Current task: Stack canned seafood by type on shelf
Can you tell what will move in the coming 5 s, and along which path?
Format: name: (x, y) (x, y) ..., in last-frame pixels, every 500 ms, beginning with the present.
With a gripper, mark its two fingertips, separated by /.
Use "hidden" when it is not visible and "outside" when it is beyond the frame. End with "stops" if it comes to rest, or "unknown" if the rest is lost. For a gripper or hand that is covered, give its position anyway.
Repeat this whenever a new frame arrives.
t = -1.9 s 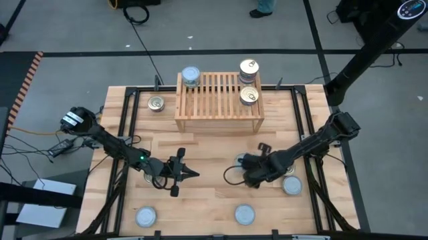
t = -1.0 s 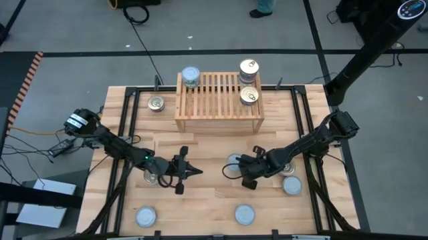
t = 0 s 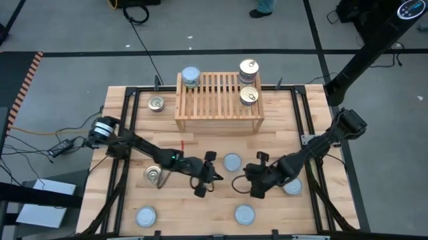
robot's left gripper: (223, 178)/(223, 178) (230, 175)/(228, 180) (229, 166)/(227, 173) (228, 165)/(227, 170) (226, 173)/(226, 173) (228, 173)/(228, 173) (231, 172)/(231, 172) (233, 170)/(233, 170) (236, 169)/(236, 169) (237, 170)/(237, 170) (234, 171)/(233, 176)
robot's right gripper: (249, 175)/(249, 175) (251, 176)/(251, 176) (251, 176)/(251, 176) (251, 176)/(251, 176) (250, 176)/(250, 176) (243, 176)/(243, 173) (240, 175)/(241, 166) (240, 177)/(241, 165) (239, 175)/(240, 164) (239, 174)/(239, 167) (238, 174)/(239, 167)

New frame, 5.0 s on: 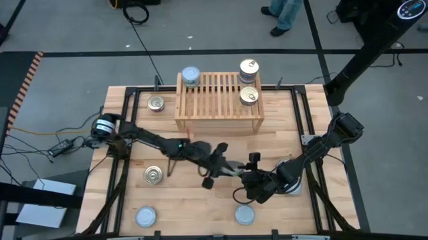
green-label can with pale blue top: (233, 168) (233, 166) (212, 153) (201, 130) (189, 108) (189, 102) (189, 101) (189, 101) (189, 101) (189, 99) (191, 97)
robot's left gripper: (234, 171)/(233, 176) (208, 160)/(207, 165) (195, 159)/(194, 163) stops
robot's right gripper: (238, 174)/(239, 167) (236, 172)/(236, 165) (216, 159)/(216, 151) (206, 125)/(206, 118) (194, 113)/(193, 107) (196, 108)/(195, 100) (194, 111)/(194, 99) (189, 109)/(190, 99) (190, 100)/(190, 100) (191, 97)/(191, 96) (191, 94)/(191, 94)

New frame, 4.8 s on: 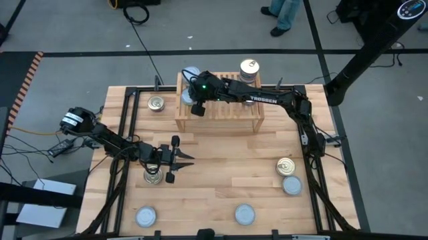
robot's left gripper: (195, 159)/(194, 164) (195, 159)/(194, 164) (194, 161)/(193, 166) (194, 162)/(194, 166) (194, 159)/(194, 164) (198, 165)/(198, 167) (190, 146)/(190, 146) (162, 115)/(162, 115) (159, 104)/(159, 104) (158, 104)/(158, 104) (156, 111)/(156, 111)
robot's right gripper: (191, 95)/(191, 95) (191, 100)/(191, 100) (190, 128)/(190, 128) (207, 141)/(207, 141) (230, 160)/(231, 160) (236, 173)/(236, 173) stops

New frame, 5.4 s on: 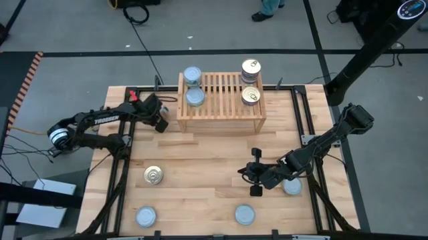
blue-label can with silver lid: (161, 111) (169, 114) (174, 114) (176, 114) hidden hidden hidden hidden hidden hidden hidden
robot's left gripper: (157, 120)/(157, 120) (166, 123)/(166, 123) (169, 112)/(169, 112) (174, 107)/(177, 116) (177, 104)/(180, 113) (177, 105)/(179, 114) (175, 106)/(177, 115) (170, 123)/(171, 129) (169, 114)/(170, 120) (180, 102)/(180, 102) (182, 116)/(182, 116)

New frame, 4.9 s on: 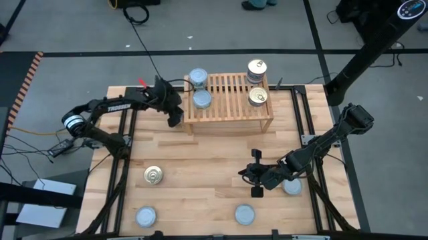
robot's left gripper: (184, 112)/(184, 113) (180, 126)/(180, 126) (180, 138)/(180, 138) (183, 151)/(183, 151) (187, 161)/(187, 161) (192, 169)/(192, 169) (199, 170)/(199, 170) (203, 163)/(203, 163) (193, 162)/(194, 162) (185, 162)/(185, 162) (184, 161)/(184, 161)
robot's right gripper: (239, 174)/(239, 173) (239, 174)/(239, 173) (239, 175)/(239, 174) (239, 175)/(239, 174) (238, 176)/(238, 175) (238, 176)/(238, 175) (236, 174)/(236, 173) (223, 172)/(223, 171) (215, 169)/(216, 163) (198, 172)/(203, 161) (189, 165)/(199, 152)

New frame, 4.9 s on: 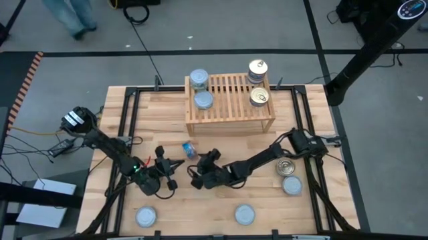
blue-label can with silver lid: (190, 150) (189, 148) (189, 148) (183, 139) (182, 137) (182, 135) (182, 135) (182, 135) (181, 133) (180, 132) (180, 130)
robot's left gripper: (184, 161)/(185, 161) (184, 161)/(184, 161) (184, 161)/(184, 161) (184, 161)/(184, 161) (184, 158)/(184, 159) (183, 152)/(186, 156) (177, 144)/(186, 154) (175, 137)/(185, 146) (175, 134)/(186, 142) (174, 131)/(186, 137) (173, 132)/(181, 136)
robot's right gripper: (189, 168)/(198, 154) (187, 158)/(197, 146) (187, 156)/(194, 148) (189, 156)/(191, 151) (190, 157)/(193, 152) (191, 160)/(195, 150) stops

